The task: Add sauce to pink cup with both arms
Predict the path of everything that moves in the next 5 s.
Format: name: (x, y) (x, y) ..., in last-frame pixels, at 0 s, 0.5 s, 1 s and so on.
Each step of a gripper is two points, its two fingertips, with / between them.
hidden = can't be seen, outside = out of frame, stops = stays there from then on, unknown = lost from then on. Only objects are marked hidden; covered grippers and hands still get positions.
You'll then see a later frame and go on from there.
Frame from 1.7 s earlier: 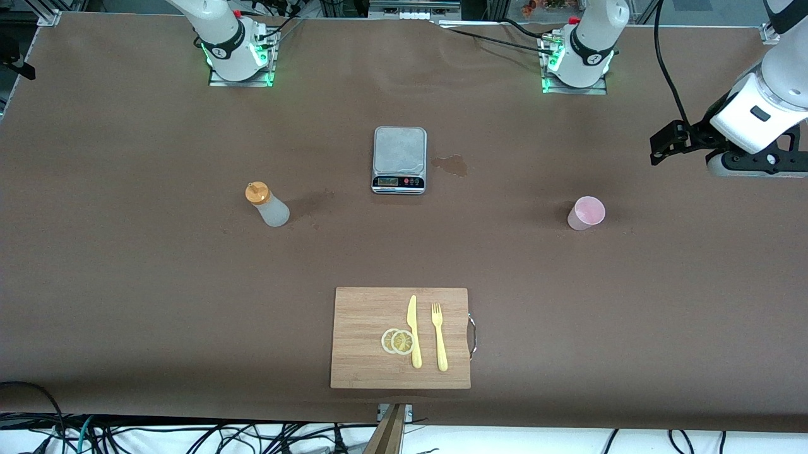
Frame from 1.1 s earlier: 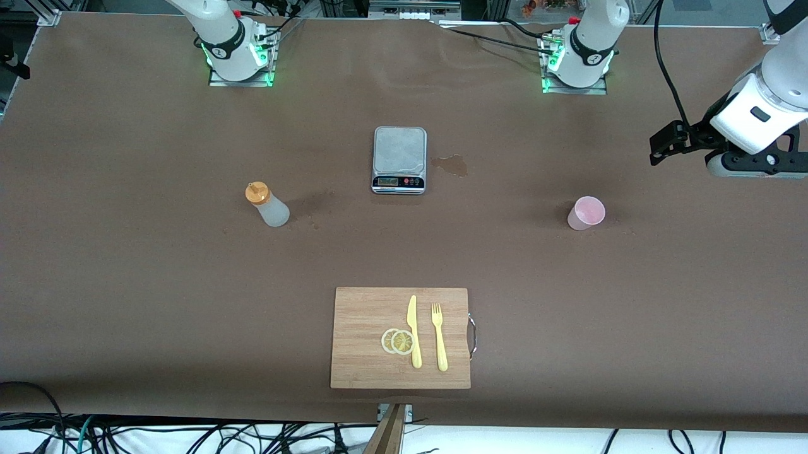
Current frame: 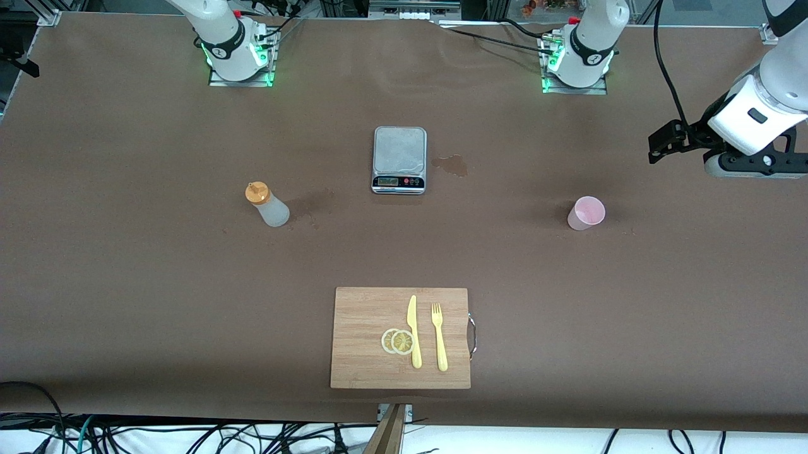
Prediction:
pink cup: (586, 213) (586, 213) (586, 213) (586, 213) (586, 213) (586, 213) (586, 213) (586, 212) (557, 198) (491, 169) (429, 142)
robot's left gripper: (652, 158)/(701, 160) (650, 160)/(700, 161) (649, 162)/(698, 163) (638, 169)/(685, 171) (617, 200)/(658, 203) (604, 207)/(639, 215) (592, 207)/(625, 216) (592, 210)/(607, 216) (593, 210)/(594, 210) (511, 173)/(512, 173) (438, 142)/(440, 142)
robot's right gripper: outside/(35, 73) outside/(36, 73) outside/(37, 73) outside/(45, 70) (11, 94)/(63, 74) (44, 105)/(91, 80) (86, 154)/(111, 112) (99, 188)/(106, 144) (142, 212)/(138, 172) (178, 214)/(169, 178) (202, 215)/(194, 181)

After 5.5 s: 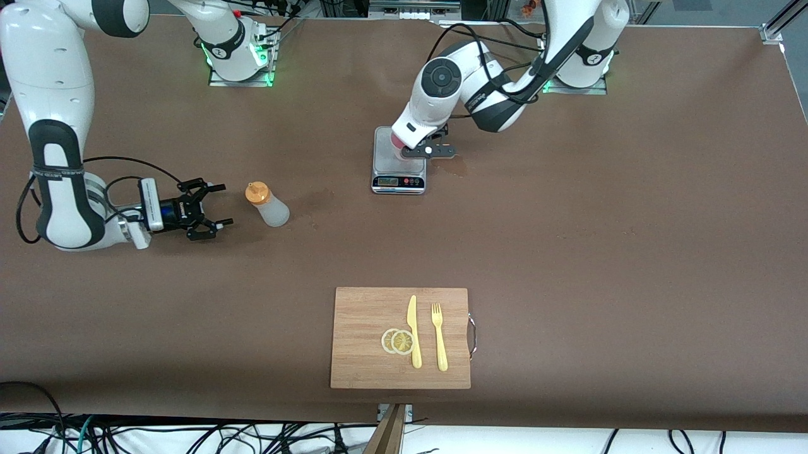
sauce bottle with orange cap: (268, 204) (268, 204) (268, 204) (266, 206) (265, 207) (257, 207) (252, 202) (270, 190) (303, 171) (336, 152) (354, 140)
robot's left gripper: (416, 138)/(417, 138) (406, 140)/(424, 139) (415, 117)/(455, 114) (485, 140)/(529, 147) (538, 142)/(583, 155) (579, 168)/(626, 179) (640, 185)/(689, 190) (641, 167)/(691, 172) (650, 166)/(700, 175) stops
robot's right gripper: (233, 219)/(226, 188) (256, 220)/(251, 190) (275, 222)/(270, 191) (284, 218)/(280, 189) (288, 208)/(286, 197) (276, 211)/(274, 202) (272, 211)/(270, 201) (285, 199)/(283, 189) (313, 188)/(312, 177) (342, 163)/(342, 153) (350, 152)/(350, 142)

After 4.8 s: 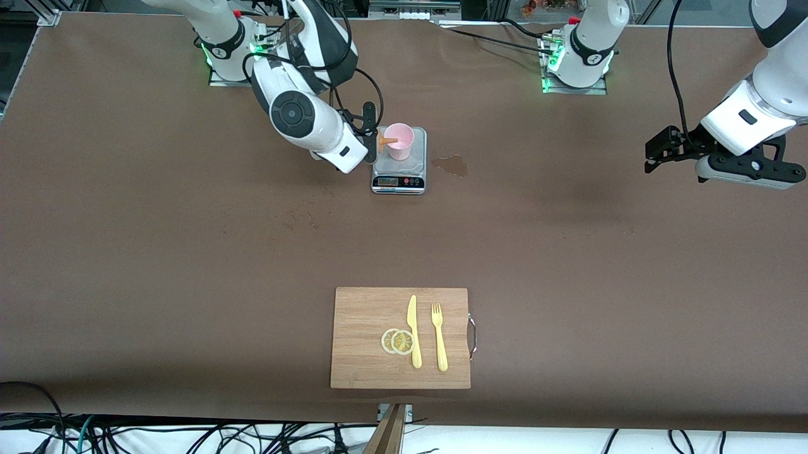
sauce bottle with orange cap: (356, 141) (351, 138) (347, 136) (346, 133) (346, 130) stops
robot's right gripper: (352, 152)/(352, 142) (348, 149)/(348, 140) (344, 145)/(344, 136) (345, 143)/(345, 134) (345, 142)/(345, 133) (346, 141)/(346, 132) (344, 140)/(345, 131) (341, 138)/(342, 129) (341, 140)/(342, 131) (343, 140)/(343, 131) (348, 134)/(349, 125)

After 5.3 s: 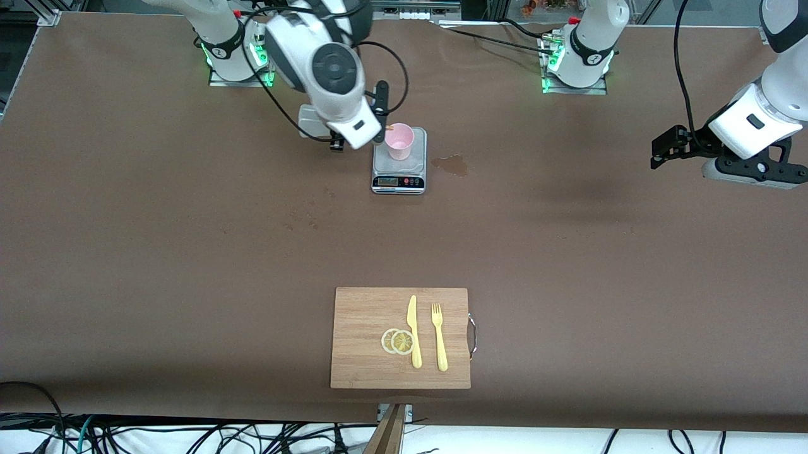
sauce bottle with orange cap: (337, 124) (286, 148) (248, 181) (210, 214) (212, 228) (226, 236) (244, 242) (250, 243) stops
robot's right gripper: (339, 135)/(340, 125) (291, 158)/(291, 146) (222, 184)/(221, 172) (220, 221)/(220, 211) (239, 234)/(238, 225) (246, 239)/(246, 230) (269, 246)/(269, 236) (261, 254)/(260, 225) (223, 248)/(220, 215) (152, 236)/(149, 199) (97, 208)/(111, 165)

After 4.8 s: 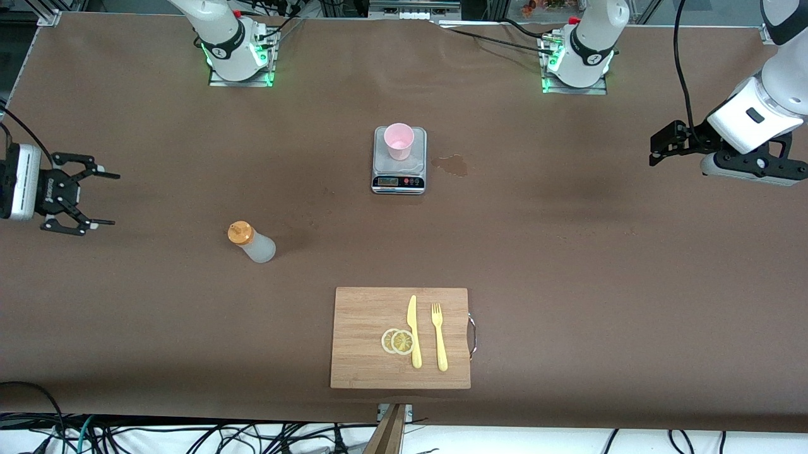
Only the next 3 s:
robot's left gripper: (652, 162)/(700, 170) (651, 163)/(699, 171) (651, 160)/(698, 168) (651, 155)/(698, 163) (653, 155)/(700, 163) (658, 152)/(706, 159) (664, 150)/(713, 157)
robot's right gripper: (112, 221)/(118, 178) (71, 179)/(100, 141) (65, 152)/(109, 128) (67, 137)/(117, 117) (64, 130)/(116, 113) (67, 123)/(119, 108) (68, 120)/(120, 105)

